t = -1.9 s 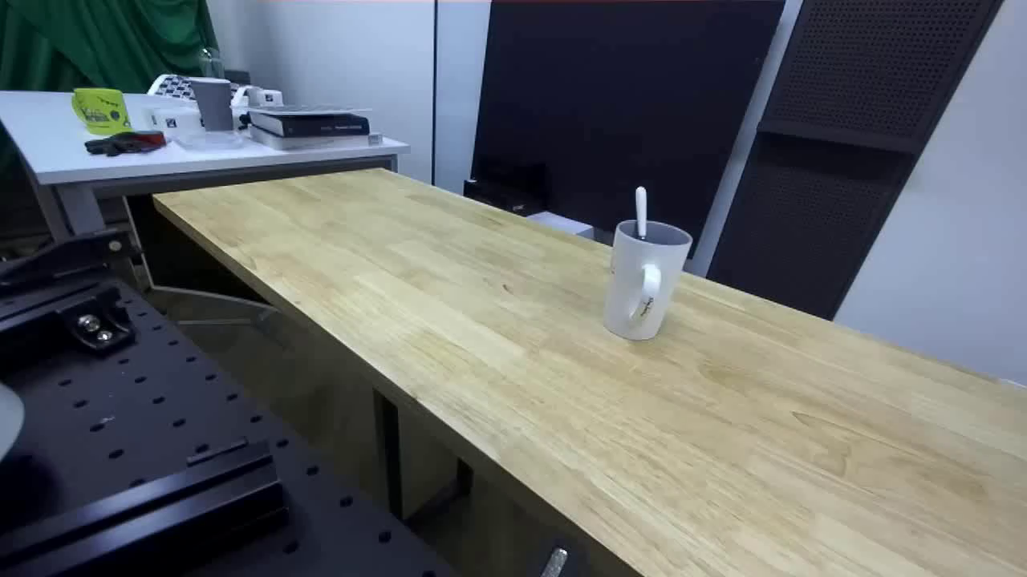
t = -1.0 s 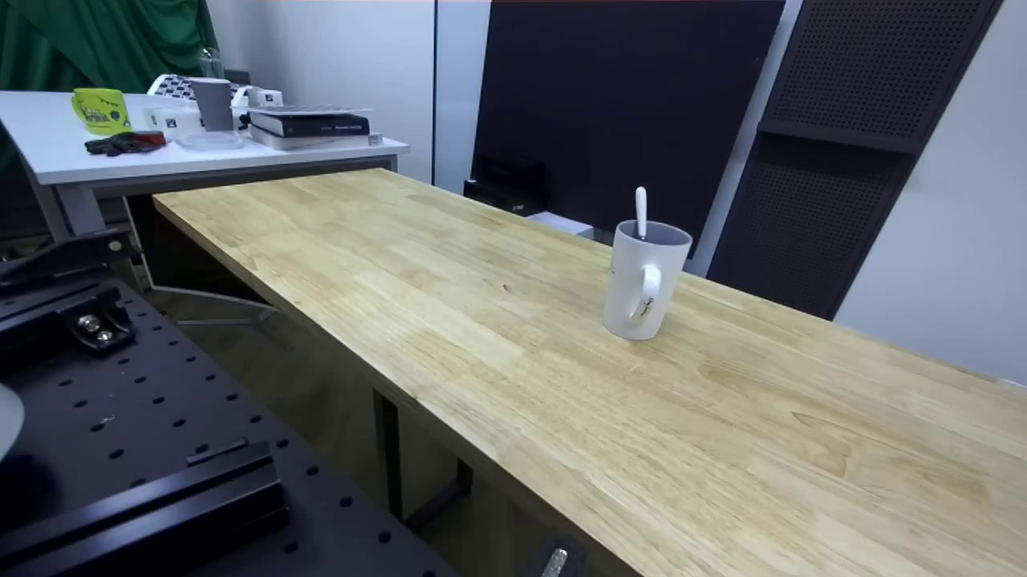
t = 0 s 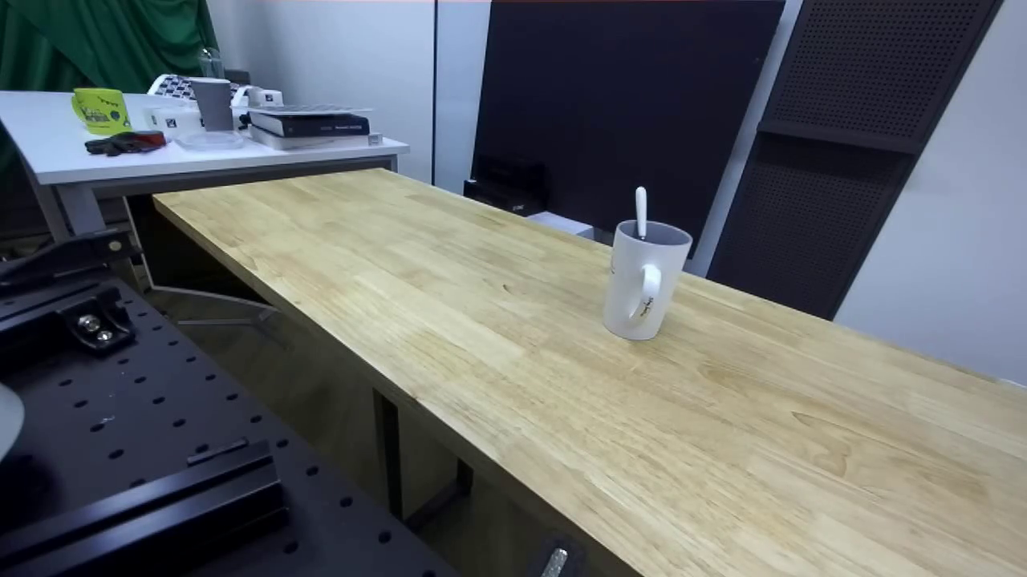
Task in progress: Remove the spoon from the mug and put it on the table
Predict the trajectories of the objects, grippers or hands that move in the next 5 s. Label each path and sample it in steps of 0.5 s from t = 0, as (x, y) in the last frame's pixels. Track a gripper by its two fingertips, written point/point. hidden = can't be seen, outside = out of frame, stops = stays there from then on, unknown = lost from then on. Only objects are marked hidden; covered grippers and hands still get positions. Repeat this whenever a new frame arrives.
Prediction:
black two-finger gripper: outside outside (490, 24)/(582, 13) (545, 98)/(651, 93) (599, 142)/(705, 141) (619, 165)/(716, 166) (608, 170)/(700, 170) (597, 176)/(684, 174) (583, 183)/(664, 181) (594, 191)/(676, 188) (602, 198)/(684, 191)

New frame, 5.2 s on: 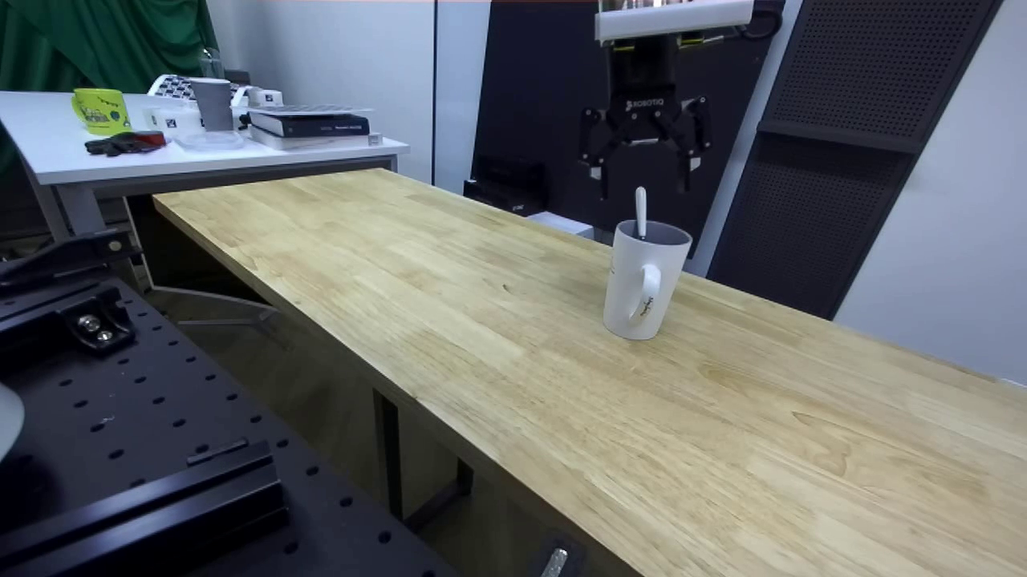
long metal spoon with white handle: (642, 258) (642, 258) (642, 258) (644, 258) (652, 256) (660, 222) (669, 172) (629, 162) (558, 184) (486, 206) (450, 232)
black two-finger gripper: (605, 200)/(687, 192) (612, 197)/(693, 191) (619, 200)/(693, 192) (636, 208)/(670, 207) (645, 210)/(660, 208) (651, 174)/(667, 172) (658, 123)/(675, 121) (624, 116)/(641, 116) (563, 144)/(578, 147) (502, 172)/(515, 177) (476, 196)/(485, 204)

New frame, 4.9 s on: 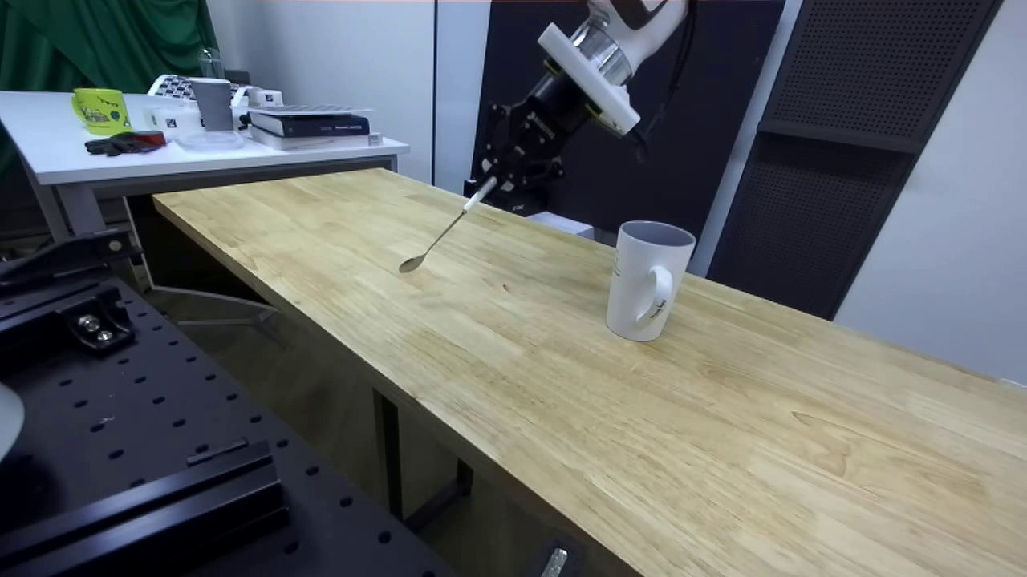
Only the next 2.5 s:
long metal spoon with white handle: (449, 226) (452, 250) (465, 268) (479, 273) (523, 291) (524, 293)
black two-finger gripper: (473, 189)/(483, 197) (482, 213)/(492, 222) (497, 232)/(507, 242) (508, 240)/(519, 249) (531, 257)/(559, 268) (533, 257)/(587, 270)

